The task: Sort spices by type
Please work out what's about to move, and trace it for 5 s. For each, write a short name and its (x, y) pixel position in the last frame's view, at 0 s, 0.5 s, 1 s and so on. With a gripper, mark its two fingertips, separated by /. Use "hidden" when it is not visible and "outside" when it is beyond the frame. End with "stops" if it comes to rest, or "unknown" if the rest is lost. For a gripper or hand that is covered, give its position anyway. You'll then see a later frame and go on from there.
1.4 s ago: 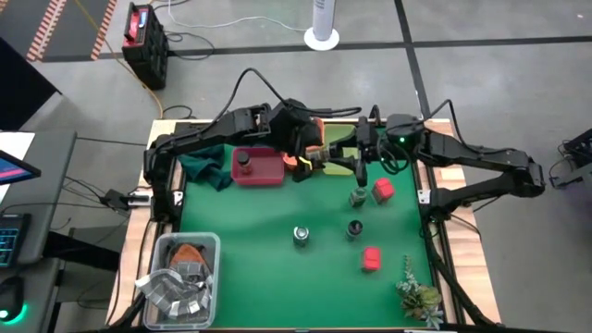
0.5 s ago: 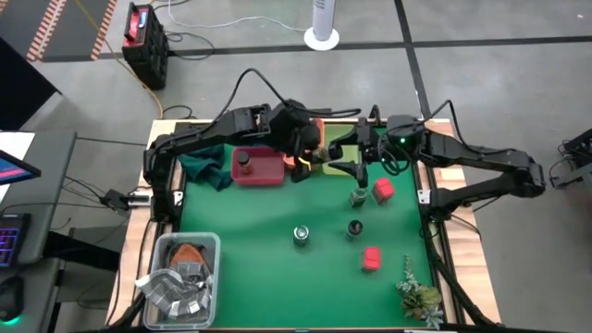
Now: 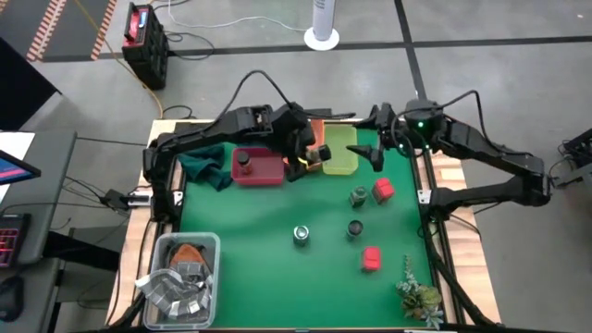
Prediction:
black-capped spice jar: (316, 155) (303, 155) (289, 155) (276, 154) (275, 154) (274, 155) (273, 159) (272, 165) stops
robot's left gripper: (310, 155)/(311, 163) (297, 168)/(299, 174) (277, 152)/(281, 157) (275, 154)/(279, 159) (277, 151)/(281, 157) (277, 149)/(281, 155) (273, 151)/(280, 164) (271, 149)/(279, 165) (275, 159)/(280, 176) (276, 166)/(279, 181) (276, 167)/(279, 177)
robot's right gripper: (346, 148)/(352, 126) (349, 173)/(355, 153) (316, 175)/(322, 156) (289, 166)/(296, 149) (278, 151)/(285, 137) (276, 148)/(280, 139) (275, 148)/(279, 138) (277, 157)/(280, 146) (275, 173)/(275, 161) stops

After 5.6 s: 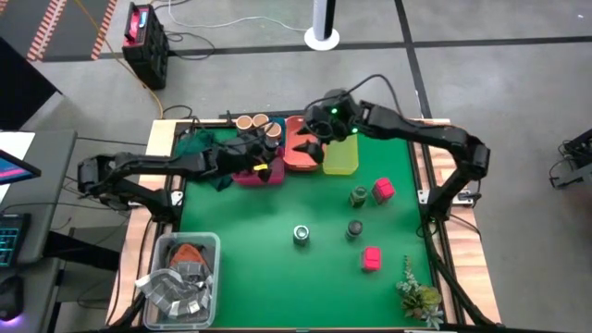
black-capped spice jar: (267, 151) (269, 152) (268, 162) (271, 168) (271, 168) (271, 168) (271, 168) (271, 168) hidden hidden hidden
robot's left gripper: (271, 148)/(277, 155) (270, 148)/(279, 153) (265, 150)/(275, 153) (265, 155)/(276, 156) (263, 157)/(273, 158) (263, 158)/(274, 159) (261, 159)/(277, 160) (267, 152)/(283, 156) (269, 138)/(286, 144) (296, 165)/(307, 177) (318, 188)/(324, 201)
robot's right gripper: (293, 149)/(297, 133) (311, 132)/(317, 116) (318, 139)/(323, 122) (327, 144)/(332, 127) (331, 144)/(335, 126) (332, 145)/(336, 127) (332, 145)/(336, 127) (336, 138)/(341, 121) (338, 146)/(343, 129) (357, 170)/(361, 153) (363, 200)/(364, 182)

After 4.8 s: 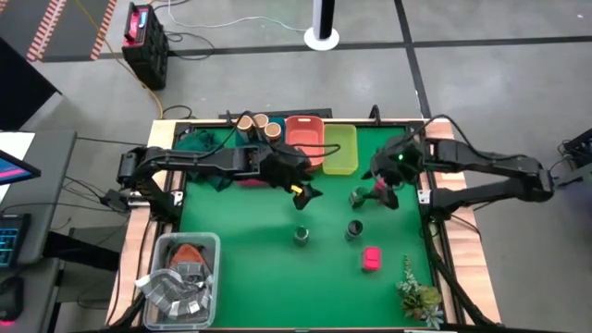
green-capped spice jar: (358, 197) (358, 197) (358, 197) (358, 197) (358, 197) (358, 197) (358, 198) (357, 198) (354, 199) (353, 201) (341, 197)
robot's left gripper: (315, 179)/(322, 192) (316, 186)/(324, 197) (312, 171)/(320, 182) (307, 166)/(316, 177) (305, 166)/(312, 178) (307, 192)/(313, 207) (303, 183)/(310, 198) (300, 173)/(309, 187) (300, 173)/(309, 187) (297, 177)/(306, 191) (293, 171)/(303, 184)
robot's right gripper: (362, 197)/(361, 179) (363, 199)/(364, 181) (363, 199)/(363, 181) (362, 199)/(363, 181) (362, 199)/(363, 181) (351, 194)/(355, 180) (350, 202)/(356, 188) (351, 208)/(359, 192) (350, 200)/(358, 183) (349, 204)/(356, 187) (351, 201)/(355, 193)

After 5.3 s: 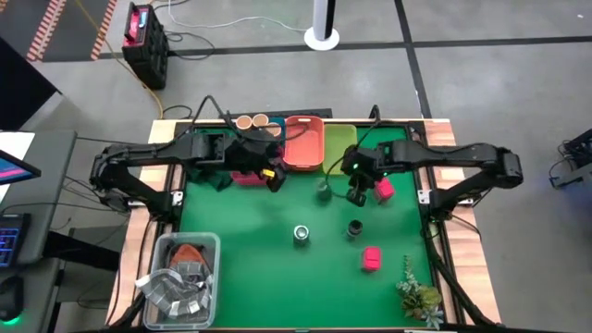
green-capped spice jar: (324, 191) (325, 184) (325, 184) (325, 184) (324, 183) (323, 176) (304, 138) (302, 126) (303, 129) stops
robot's left gripper: (283, 155)/(293, 169) (283, 154)/(293, 168) (280, 159)/(290, 173) (270, 153)/(280, 168) (263, 145)/(273, 160) (263, 145)/(272, 161) (267, 142)/(277, 157) (268, 161)/(277, 175) (250, 149)/(260, 161) (248, 138)/(258, 154) (256, 138)/(265, 154)
robot's right gripper: (348, 186)/(349, 183) (335, 191)/(336, 175) (326, 192)/(328, 171) (318, 187)/(320, 169) (322, 189)/(323, 175) (320, 179)/(322, 166) (304, 140)/(308, 127) (298, 131)/(304, 120) (302, 137)/(309, 124) (301, 143)/(310, 128) (305, 193)/(315, 176)

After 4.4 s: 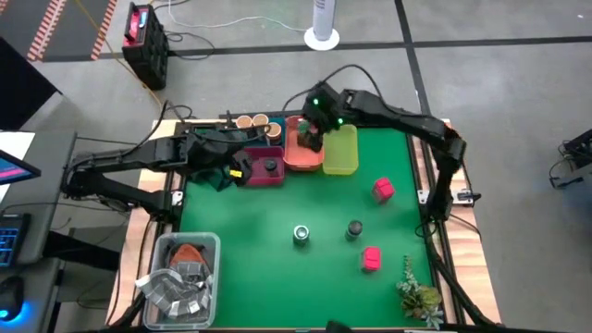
robot's left gripper: (249, 141)/(259, 157) (253, 139)/(262, 155) (265, 143)/(272, 158) (268, 164)/(274, 176) (265, 178)/(271, 193) (262, 186)/(267, 201) (261, 186)/(266, 202) (252, 174)/(258, 189) (246, 167)/(251, 181) (240, 167)/(246, 181) (224, 150)/(232, 164)
robot's right gripper: (303, 138)/(311, 122) (306, 182)/(316, 165) (306, 227)/(316, 208) (304, 230)/(316, 208) (300, 233)/(312, 210) (294, 238)/(305, 215) (292, 242)/(302, 219) (292, 243)/(301, 223) (294, 236)/(299, 224) (289, 216)/(294, 203) (288, 163)/(295, 152)

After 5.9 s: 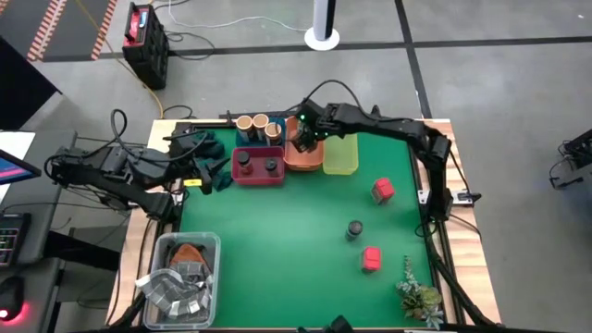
green-capped spice jar: (302, 140) (304, 143) (306, 146) (308, 147) stops
robot's left gripper: (219, 142)/(230, 157) (219, 142)/(230, 157) (219, 142)/(230, 157) (229, 156)/(237, 171) (268, 185)/(274, 201) (288, 203)/(292, 218) (289, 203)/(292, 220) (296, 209)/(297, 228) (314, 228)/(316, 245) (319, 228)/(320, 245) (314, 217)/(317, 235)
robot's right gripper: (303, 137)/(313, 131) (303, 143)/(313, 137) (302, 145)/(314, 138) (306, 143)/(318, 135) (320, 154)/(332, 144) (334, 181)/(347, 168) (349, 194)/(363, 182) (360, 181)/(375, 169) (364, 184)/(378, 172) (363, 222)/(377, 211) (381, 225)/(397, 220)

